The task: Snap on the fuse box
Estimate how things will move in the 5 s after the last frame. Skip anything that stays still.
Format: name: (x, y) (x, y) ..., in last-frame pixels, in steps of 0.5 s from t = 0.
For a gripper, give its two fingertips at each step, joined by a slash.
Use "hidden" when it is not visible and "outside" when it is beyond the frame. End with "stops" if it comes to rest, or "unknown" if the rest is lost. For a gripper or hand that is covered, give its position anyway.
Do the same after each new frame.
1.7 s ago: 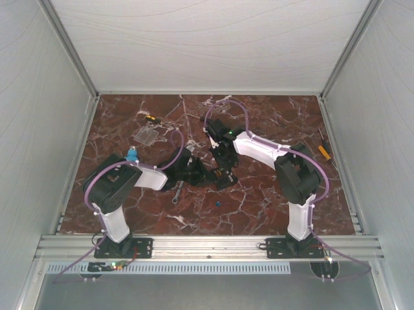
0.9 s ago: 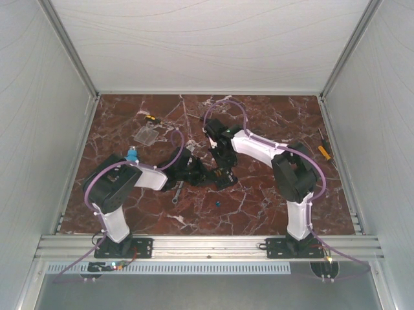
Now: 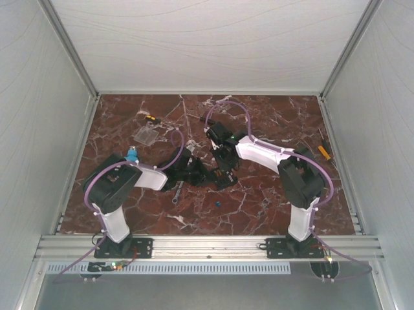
left gripper: (214, 172)/(215, 181) (214, 172)/(215, 181) (214, 172)/(215, 181) (214, 172)/(215, 181) (214, 172)/(215, 181) (214, 173)/(214, 180) (208, 175)/(206, 179) (193, 179)/(189, 184) (181, 181)/(176, 189) stops
right gripper: (225, 172)/(229, 170) (225, 170)/(229, 169) (225, 169)/(229, 168) (225, 170)/(229, 169) (224, 172)/(228, 171) (221, 169)/(227, 168) (219, 186)/(226, 184) (215, 199)/(222, 196) (211, 207)/(219, 203) (216, 216)/(222, 211) (215, 210)/(221, 207)

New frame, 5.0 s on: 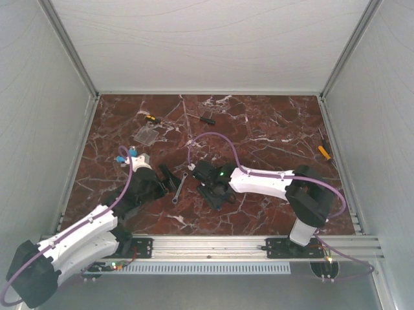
small blue blade fuse: (219, 209) (219, 209) (219, 209) (219, 209) hidden hidden hidden hidden hidden hidden (212, 178)
left gripper: (181, 181)/(176, 189) (180, 182)/(176, 189) (180, 183)/(176, 189) (186, 185)/(182, 189) (199, 188)/(197, 191) (214, 186)/(213, 189) (228, 183)/(227, 186) (229, 182)/(227, 186) (229, 181)/(228, 185) (227, 179)/(226, 182) (215, 179)/(215, 182)
right gripper: (215, 210)/(221, 207) (216, 210)/(221, 207) (216, 209)/(221, 207) (216, 206)/(220, 205) (218, 192)/(222, 191) (222, 185)/(225, 186) (226, 181)/(227, 183) (225, 180)/(226, 183) (224, 180)/(225, 182) (224, 179)/(225, 181) (218, 175)/(220, 182)

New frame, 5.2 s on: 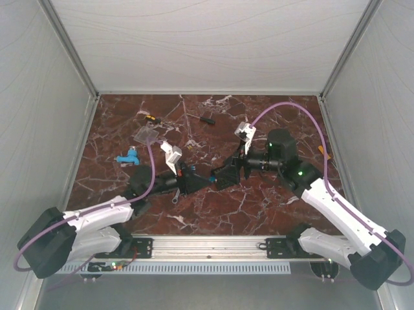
left gripper: (211, 180)/(211, 183) (213, 183)/(212, 185) (214, 185)/(214, 188) (216, 186)/(215, 189) (216, 184)/(216, 187) (215, 176)/(214, 180) (217, 175)/(216, 181) stops
right gripper: (215, 174)/(219, 183) (215, 178)/(217, 185) (214, 182)/(216, 187) (214, 184)/(216, 187) (217, 181)/(219, 184) (229, 172)/(232, 174) (231, 179)/(234, 178) (229, 181)/(232, 181) stops

